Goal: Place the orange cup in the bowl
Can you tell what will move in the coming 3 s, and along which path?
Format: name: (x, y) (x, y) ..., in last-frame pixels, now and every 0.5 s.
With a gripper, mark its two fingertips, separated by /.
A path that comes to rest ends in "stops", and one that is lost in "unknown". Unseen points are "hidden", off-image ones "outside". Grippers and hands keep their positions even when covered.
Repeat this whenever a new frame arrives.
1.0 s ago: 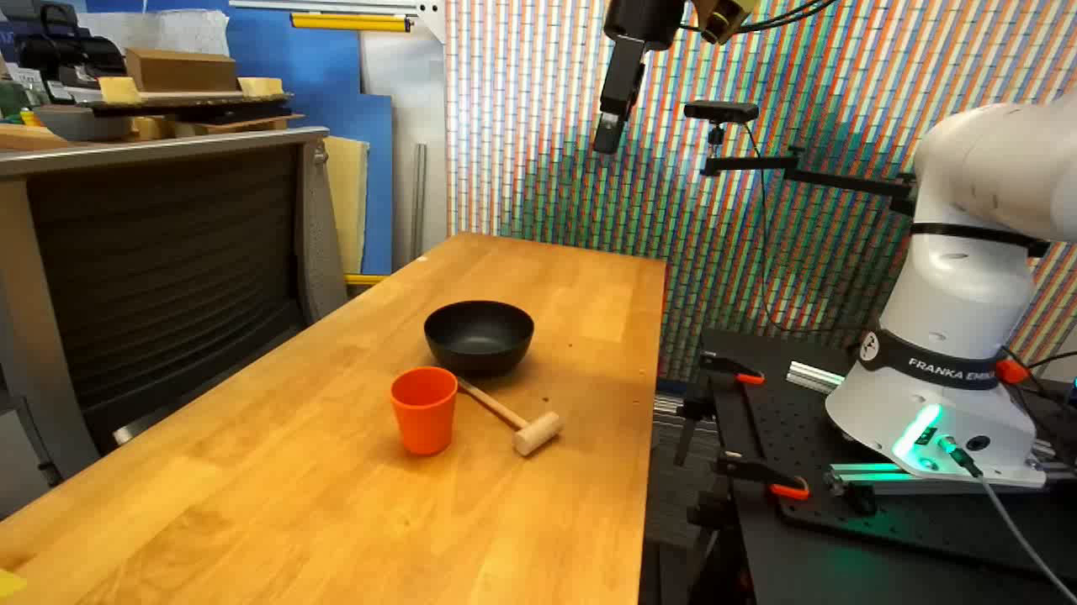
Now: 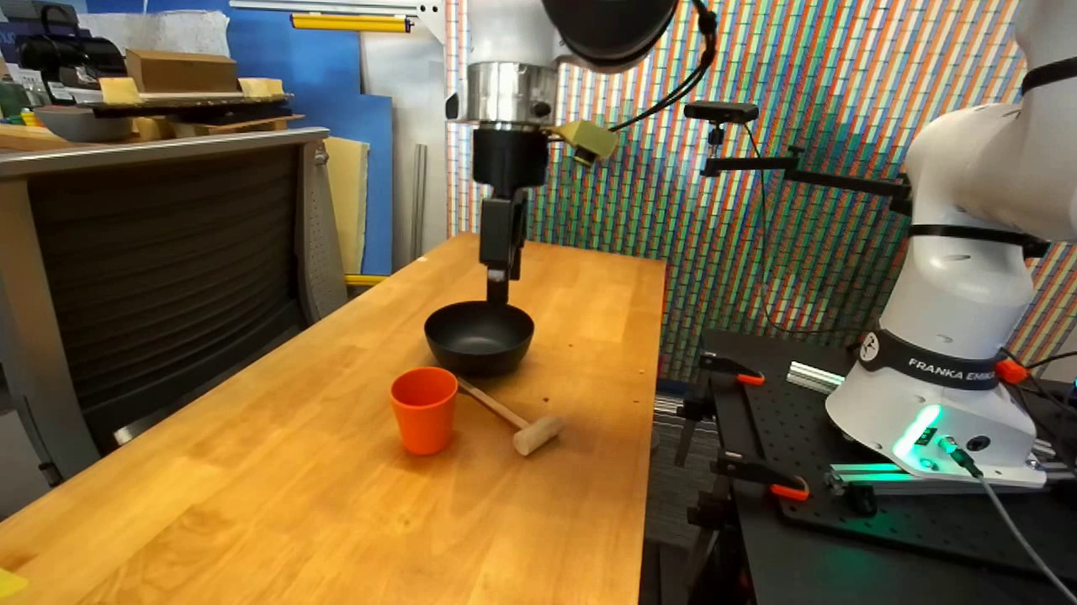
orange plastic cup: (424, 410) (424, 410) (424, 410) (424, 393) (439, 329) (478, 287) (486, 299)
gripper: (512, 277)/(501, 299) (462, 351)/(449, 386) (430, 384)/(419, 415) (424, 389)/(421, 398) (447, 310)/(446, 312) (502, 266)/(501, 267) (497, 307)/(496, 308)

